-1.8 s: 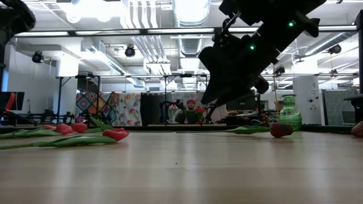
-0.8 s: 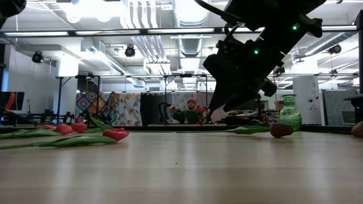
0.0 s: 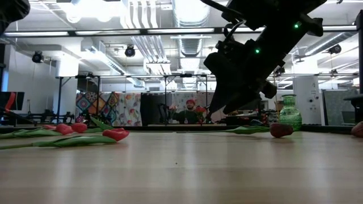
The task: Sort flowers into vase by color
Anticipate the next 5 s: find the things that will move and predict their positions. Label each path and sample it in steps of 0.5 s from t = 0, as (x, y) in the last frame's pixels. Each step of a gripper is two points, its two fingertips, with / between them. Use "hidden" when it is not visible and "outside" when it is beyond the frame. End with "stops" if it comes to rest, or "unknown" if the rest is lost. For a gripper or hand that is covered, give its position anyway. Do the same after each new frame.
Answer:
robot's left gripper: outside outside outside outside outside outside outside (18, 19)/outside (59, 51)/(49, 43) (82, 53)/(74, 46) (89, 61)/(83, 55)
robot's right gripper: (210, 99)/(222, 103) (210, 99)/(222, 103) (210, 98)/(221, 103) (209, 97)/(221, 102) (208, 97)/(220, 101) (200, 89)/(211, 95) (197, 86)/(208, 92) (196, 85)/(207, 90) (189, 78)/(199, 83) (183, 83)/(194, 88) (213, 81)/(223, 84)

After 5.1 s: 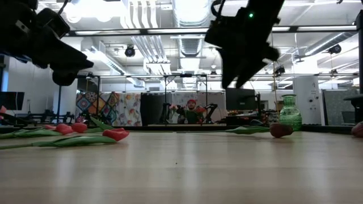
dark red tulip: (248, 130) (248, 130) (248, 130) (248, 130) (248, 130) (248, 130) (248, 130) (248, 130) (251, 130) (266, 130) (265, 130)
robot's left gripper: (90, 64)/(85, 59) (89, 74)/(84, 69) (88, 80)/(83, 75) (80, 88)/(73, 82) (77, 88)/(70, 83) (83, 84)/(77, 78) (82, 92)/(76, 87) (82, 93)/(76, 88) (84, 86)/(78, 81) (85, 85)/(79, 79) (88, 76)/(82, 70)
robot's right gripper: (223, 78)/(234, 81) (213, 93)/(230, 98) (215, 97)/(232, 101) (174, 78)/(185, 89) (170, 59)/(179, 70) (187, 85)/(186, 92) (213, 115)/(216, 117) (236, 117)/(242, 116) (229, 135)/(234, 135) (245, 125)/(258, 125) (239, 128)/(254, 127)

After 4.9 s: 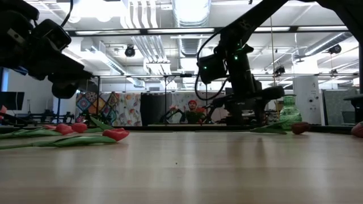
dark red tulip: (265, 130) (265, 130) (265, 130) (265, 130) (265, 130) (264, 130) (257, 125) (243, 97) (251, 53) (280, 52) (263, 49)
robot's left gripper: (88, 75)/(82, 69) (88, 76)/(82, 70) (95, 63)/(90, 57) (107, 59)/(105, 53) (108, 56)/(107, 50) (106, 53)/(108, 49) (102, 57)/(104, 53) (101, 36)/(102, 33) (99, 43)/(99, 40) (110, 34)/(113, 32) (114, 33)/(118, 30)
robot's right gripper: (242, 126)/(256, 126) (232, 127)/(244, 129) (248, 124)/(262, 123) (249, 123)/(261, 123) (256, 127)/(265, 127) (253, 131)/(261, 130) (259, 129)/(260, 129) (245, 95)/(245, 95) (247, 47)/(247, 47) (277, 49)/(277, 49) (260, 47)/(260, 47)

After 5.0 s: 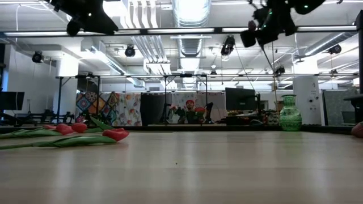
dark red tulip: (263, 49) (265, 56) (266, 62) (268, 69) (271, 75) (273, 76) (274, 76) (275, 76) (276, 76) (277, 76) hidden
robot's left gripper: (114, 33)/(118, 30) (116, 33)/(120, 29) (119, 34)/(122, 29) (126, 38)/(129, 33) (125, 20)/(128, 15) (118, 21)/(122, 16) (118, 21)/(122, 16) (117, 15)/(119, 10) (112, 1)/outside (116, 21)/(118, 16) (118, 18)/(119, 11)
robot's right gripper: (260, 47)/(260, 47) (263, 45)/(263, 45) (261, 58)/(261, 58) (264, 67)/(264, 67) (265, 75)/(267, 73) (267, 79)/(271, 75) (272, 79)/(276, 77) (287, 78)/(289, 77) (300, 64)/(308, 66) (342, 93)/(356, 90) (359, 127)/outside

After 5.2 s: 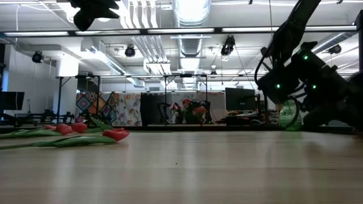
dark red tulip: (358, 130) (358, 130) (349, 130) (333, 94) (317, 58) (304, 32) (299, 47) (295, 61) (291, 69) (287, 72) (284, 74)
robot's left gripper: (119, 16)/(119, 10) (119, 16)/(119, 10) (116, 9)/(116, 2) (117, 2)/outside outside outside outside outside outside outside (129, 0)/outside
robot's right gripper: outside outside (349, 135)/(349, 135) (247, 60)/(247, 60) (274, 23)/(274, 23) (299, 13)/(299, 13) (290, 30)/(290, 30) (290, 46)/(291, 45) (289, 57)/(289, 57) (282, 60)/(290, 59) (279, 55)/(291, 54)

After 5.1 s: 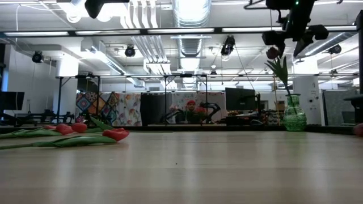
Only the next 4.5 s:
dark red tulip: (359, 130) (359, 130) (359, 130) (359, 130) (359, 130) (356, 129) (348, 131) (345, 132) (346, 134) (330, 118)
robot's left gripper: (129, 0)/outside outside outside (120, 3)/outside (121, 2)/outside (122, 4)/outside (123, 6)/outside stops
robot's right gripper: (280, 59)/(292, 58) (301, 63)/(312, 62) (306, 76)/(318, 78) (350, 104)/(354, 102) outside outside (324, 117)/(334, 115) outside (350, 134)/(352, 133) (331, 126)/(331, 126)

